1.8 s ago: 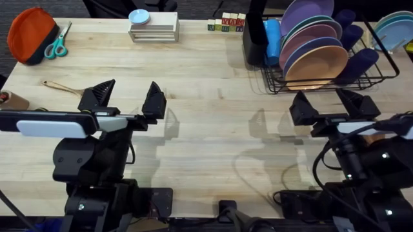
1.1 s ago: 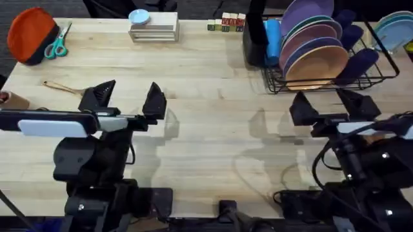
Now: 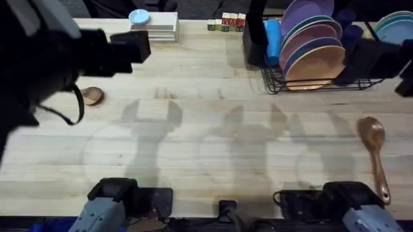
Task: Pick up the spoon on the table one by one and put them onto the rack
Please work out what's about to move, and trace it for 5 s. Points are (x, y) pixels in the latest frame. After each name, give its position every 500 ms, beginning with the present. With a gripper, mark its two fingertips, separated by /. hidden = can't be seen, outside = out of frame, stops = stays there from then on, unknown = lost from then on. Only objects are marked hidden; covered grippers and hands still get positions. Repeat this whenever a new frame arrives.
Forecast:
right gripper: (355, 46)/(405, 42) (347, 40)/(398, 32) (348, 80)/(404, 46) (401, 92)/(412, 56) (403, 98)/(412, 76) (397, 114)/(412, 113) (391, 123)/(412, 138) (376, 126)/(410, 146) (356, 132)/(404, 153) (356, 137)/(398, 158) (354, 139)/(390, 159)

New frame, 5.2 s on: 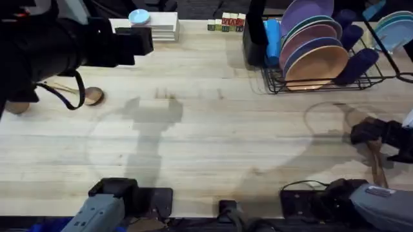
dark wooden spoon: (376, 157) (372, 155) (384, 149) (400, 132) (403, 89) (374, 37) (320, 22) (266, 8) (260, 13) (260, 23) (254, 26)
right gripper: (352, 140)/(387, 159) (359, 146)/(377, 155) (374, 142)/(386, 149) (392, 122)/(400, 128) (403, 66)/(412, 71) (405, 19)/(412, 26) outside outside (259, 3)/(267, 5) (256, 13)/(264, 15) (250, 14)/(272, 8)

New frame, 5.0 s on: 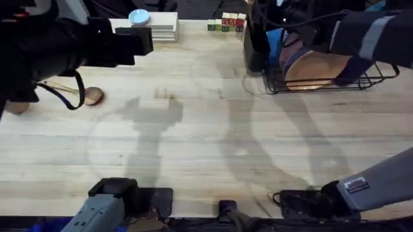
left gripper: (107, 25)/(150, 30) (107, 25)/(150, 30) (107, 26)/(149, 31) (81, 29)/(123, 35) (39, 35)/(81, 42) (36, 48)/(74, 62) (43, 62)/(76, 85) (41, 67)/(72, 94) (38, 67)/(69, 94) (41, 72)/(72, 100) (48, 75)/(75, 102)
right gripper: (250, 14)/(272, 8) (261, 18)/(287, 9) (273, 22)/(301, 9) (283, 21)/(315, 7) (293, 17)/(327, 3) (294, 18)/(328, 4) (293, 20)/(326, 7) (291, 22)/(323, 9) (288, 24)/(320, 10) (288, 25)/(319, 11) (285, 28)/(315, 14)

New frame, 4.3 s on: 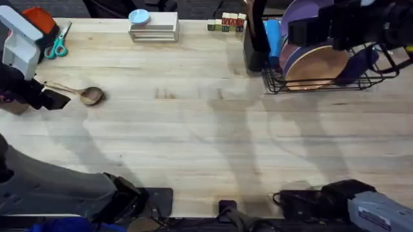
left gripper: (39, 71)/(70, 99) (45, 74)/(74, 101) (52, 76)/(78, 103) (56, 80)/(80, 105) (52, 84)/(77, 107) (52, 84)/(77, 106) (54, 84)/(77, 105) (61, 89)/(75, 102) (68, 93)/(74, 99) (66, 92)/(79, 103) (62, 89)/(84, 109)
right gripper: (288, 24)/(320, 10) (286, 27)/(316, 12) (284, 29)/(312, 15) (282, 32)/(309, 17) stops

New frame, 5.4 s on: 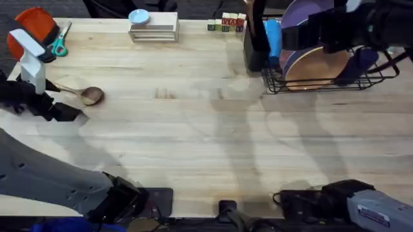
light wooden spoon: (77, 92) (77, 92) (77, 92) (77, 92) (77, 92) (77, 92) (77, 92) (77, 92) (78, 93) (80, 91) (87, 90)
left gripper: (61, 91)/(83, 111) (59, 77)/(77, 103) (60, 74)/(77, 102) (61, 74)/(79, 100) (61, 74)/(79, 99) (62, 75)/(80, 99) (62, 76)/(80, 99) (69, 85)/(80, 98) (76, 91)/(79, 97) (77, 92)/(80, 97) (84, 90)/(87, 95)

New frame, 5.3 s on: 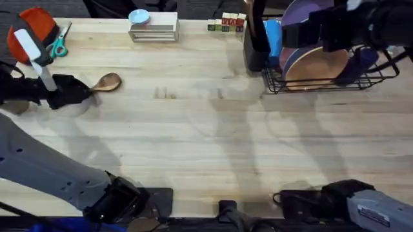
light wooden spoon: (92, 89) (103, 90) (114, 92) (102, 94) (97, 86) (106, 60) (138, 33) (165, 15) hidden (254, 10) (261, 15)
left gripper: (90, 88)/(92, 93) (101, 89)/(103, 94) (112, 90)/(114, 95) (103, 93)/(105, 98) (100, 85)/(101, 90) (111, 60)/(111, 65) (145, 32)/(146, 38) (180, 10)/(181, 15) (208, 0)/(209, 3) outside outside
right gripper: (282, 28)/(310, 14) (284, 28)/(313, 14) (286, 28)/(316, 14) (289, 29)/(317, 15) (291, 30)/(318, 16) (295, 30)/(321, 16) (303, 28)/(332, 14) (308, 29)/(337, 16) (308, 36)/(337, 22) (307, 39)/(337, 25) (307, 41)/(337, 26)

